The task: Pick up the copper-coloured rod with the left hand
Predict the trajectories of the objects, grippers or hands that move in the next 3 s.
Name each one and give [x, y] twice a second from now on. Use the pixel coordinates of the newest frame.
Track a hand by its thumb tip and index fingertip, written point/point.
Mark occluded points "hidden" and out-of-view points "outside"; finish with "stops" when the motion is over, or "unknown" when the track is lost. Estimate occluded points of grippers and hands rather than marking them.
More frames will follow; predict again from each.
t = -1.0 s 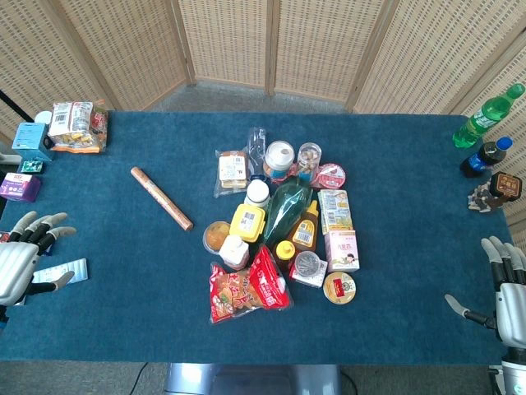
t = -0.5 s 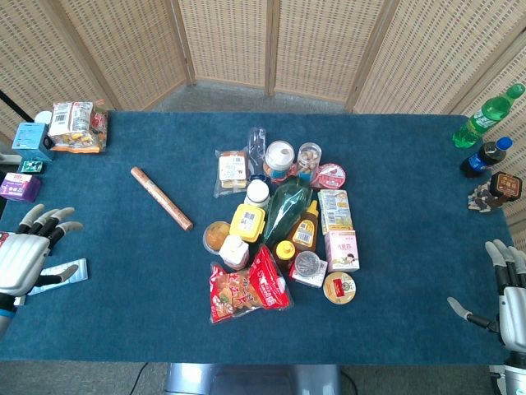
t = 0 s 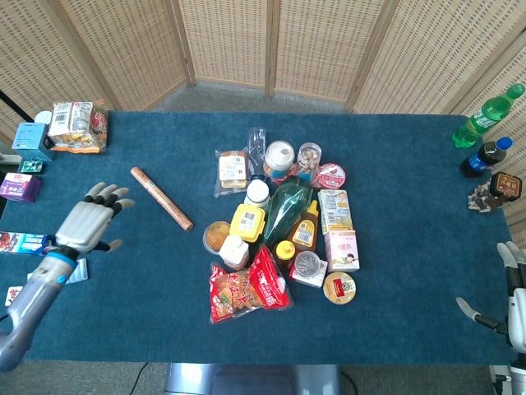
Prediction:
copper-coloured rod: [162, 198] [162, 198] [158, 202] [141, 223] [138, 219] [128, 206] [108, 174]
left robot hand: [121, 241]/[134, 203] [165, 227]/[180, 190] [172, 227]/[182, 199] [169, 226]/[167, 213] [160, 217]/[153, 206] [148, 197]/[135, 192] [129, 164]/[109, 160]
right robot hand: [458, 299]/[500, 244] [480, 303]/[524, 249] [491, 307]/[524, 254] [496, 309]/[524, 256] [493, 309]/[524, 255] [484, 306]/[524, 253] [478, 306]/[524, 252]

